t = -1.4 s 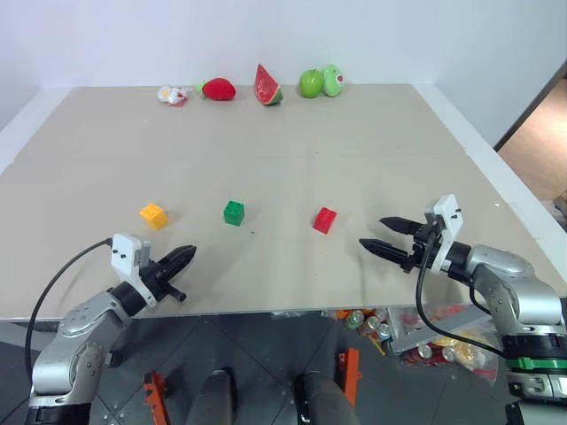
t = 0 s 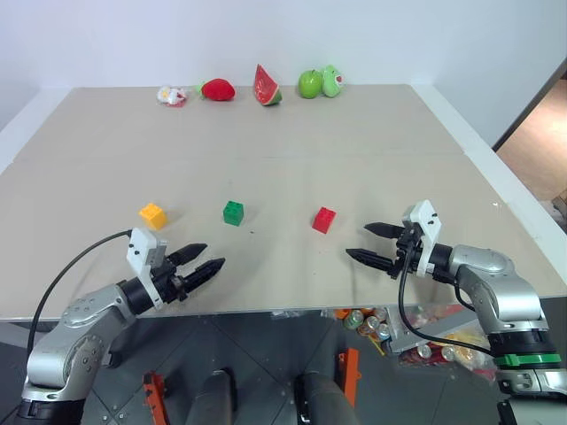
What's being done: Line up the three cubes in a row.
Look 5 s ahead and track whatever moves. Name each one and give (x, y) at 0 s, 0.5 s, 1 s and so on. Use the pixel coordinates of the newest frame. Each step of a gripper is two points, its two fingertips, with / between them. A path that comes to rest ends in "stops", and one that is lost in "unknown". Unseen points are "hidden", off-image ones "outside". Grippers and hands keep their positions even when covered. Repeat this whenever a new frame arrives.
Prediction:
red cube: (324, 220) (324, 220) (324, 219) (322, 222) (328, 249) (323, 259) (322, 262) (324, 263) (325, 261) (323, 258) (322, 264)
green cube: (233, 213) (233, 213) (233, 213) (233, 213) (230, 213) (230, 213) (231, 213) (233, 213) (235, 212) (235, 207) (252, 231)
left gripper: (208, 245)/(225, 259) (216, 242)/(238, 266) (225, 239)/(247, 268) (228, 236)/(251, 267) (221, 245)/(239, 279) (220, 245)/(239, 277) (215, 242)/(238, 269) (218, 224)/(243, 245) (225, 212)/(251, 229) (229, 208)/(242, 215) (247, 229)/(257, 243)
right gripper: (363, 227)/(346, 251) (351, 221)/(333, 242) (335, 215)/(319, 232) (324, 214)/(311, 229) (328, 239)/(319, 260) (325, 243)/(320, 268) (346, 223)/(348, 259) (345, 210)/(345, 249) (337, 210)/(334, 248) stops

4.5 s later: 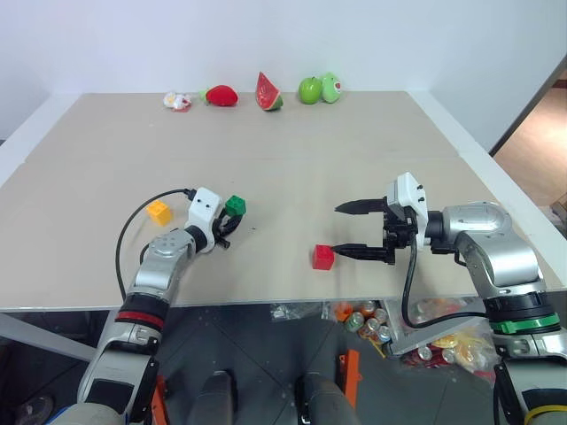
red cube: (323, 258) (322, 264) (322, 264) (322, 264) (320, 263) (321, 263) (321, 263) (321, 263) (321, 264) (317, 263) (307, 261)
green cube: (235, 207) (252, 231) (268, 255) (273, 262) (272, 265) (273, 265) (273, 265) (272, 266) (272, 267) (268, 267) (260, 266)
yellow cube: (159, 212) (152, 218) (152, 217) (152, 217) (149, 218) (152, 216) (152, 215) (150, 214) (149, 213) (237, 264) (224, 266)
left gripper: (229, 208)/(242, 215) (247, 229)/(257, 243) (264, 250)/(270, 267) (270, 257)/(274, 275) (259, 254)/(265, 282) (194, 239)/(213, 260) (142, 235)/(167, 244) (138, 225)/(161, 231) (144, 213)/(163, 219) (234, 259)/(245, 279) (221, 259)/(232, 279)
right gripper: (334, 210)/(330, 248) (338, 211)/(333, 248) (355, 225)/(349, 261) (359, 228)/(353, 264) (351, 228)/(346, 265) (308, 209)/(308, 252) (266, 211)/(265, 254) (263, 211)/(260, 253) (269, 208)/(264, 250) (329, 211)/(321, 248) (337, 215)/(325, 251)

